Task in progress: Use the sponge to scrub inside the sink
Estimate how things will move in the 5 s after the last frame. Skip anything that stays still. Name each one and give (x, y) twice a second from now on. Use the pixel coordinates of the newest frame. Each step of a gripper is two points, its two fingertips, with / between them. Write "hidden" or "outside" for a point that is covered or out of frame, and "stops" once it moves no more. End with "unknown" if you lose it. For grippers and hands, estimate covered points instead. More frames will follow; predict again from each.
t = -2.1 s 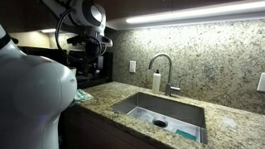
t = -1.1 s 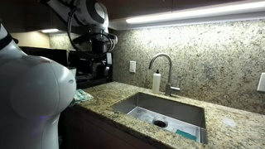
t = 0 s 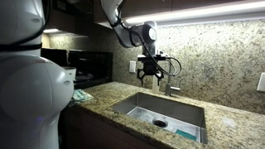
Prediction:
teal sponge: (185, 136) (185, 136) (185, 136) (185, 136) (185, 136) (185, 136) (185, 136) (186, 136) (183, 135) (175, 131) (163, 127)
gripper: (158, 86)/(143, 86) (158, 86)/(143, 86) (171, 95)/(156, 94) (178, 104)/(164, 101) (177, 109)/(163, 105) (180, 128)/(172, 125) (182, 126)/(181, 126) (183, 134)/(182, 134) (184, 138)/(182, 137) (173, 135)/(171, 134) (162, 131)/(161, 130)

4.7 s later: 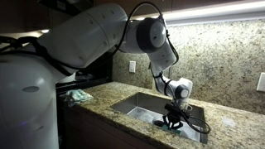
teal sponge: (171, 130) (157, 124) (146, 120) (141, 119) (147, 123) (162, 129) (172, 133) (162, 127) (151, 122) (146, 119) (149, 120)
gripper: (169, 134)/(168, 133) (155, 127)/(153, 127) (143, 124)/(142, 123) (137, 123)/(136, 122) (142, 126)/(141, 125) (163, 135)/(161, 134) (175, 137)/(173, 136) (166, 131)/(165, 131) (149, 124)/(148, 124) (142, 119)/(141, 118) (151, 122)/(150, 122)

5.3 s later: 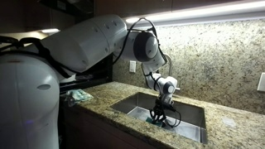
teal sponge: (155, 123) (164, 126) (167, 128) (167, 128) (166, 128) (165, 128) (164, 127) (166, 128) (170, 130) stops
gripper: (153, 125)/(152, 124) (164, 131)/(163, 130) (184, 132)/(182, 131) (180, 127)/(178, 126) (167, 130)/(166, 130) (161, 129)/(160, 128) (159, 127)/(158, 126) (160, 129)/(159, 129) (169, 131)/(168, 130) (180, 126)/(179, 125) (176, 129)/(175, 128)

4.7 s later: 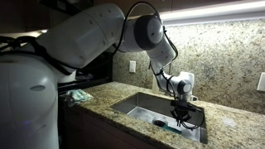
teal sponge: (171, 130) (171, 130) (171, 130) (173, 129) (177, 128) (182, 128) (177, 124) (167, 120) (153, 115) (143, 113) (140, 118)
gripper: (180, 126)/(178, 126) (172, 131)/(171, 130) (170, 134)/(168, 133) (171, 131)/(170, 131) (179, 131)/(177, 131) (183, 130)/(182, 130) (176, 124)/(175, 123) (166, 119)/(165, 119) (152, 115)/(151, 114) (142, 114)/(141, 114) (138, 121)/(137, 120)

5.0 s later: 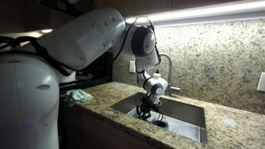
teal sponge: (140, 118) hidden hidden hidden (168, 131) (159, 126) (147, 121) (143, 121) (155, 126) (172, 132) (174, 132)
gripper: (138, 121)/(137, 120) (139, 133)/(138, 132) (159, 147)/(157, 147) outside (169, 140)/(168, 140) (157, 127)/(156, 127) (142, 122)/(141, 121) (134, 121)/(133, 121) (149, 129)/(148, 128) (174, 136)/(173, 135) (179, 128)/(177, 127)

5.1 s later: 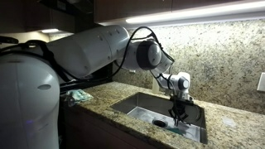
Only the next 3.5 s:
gripper: (177, 126)/(176, 126) (174, 123)/(173, 122) (169, 120)/(167, 119) (166, 119)/(164, 119) (163, 118)/(161, 117) (158, 114)/(157, 114) (159, 107)/(153, 107) (159, 98)/(146, 95)

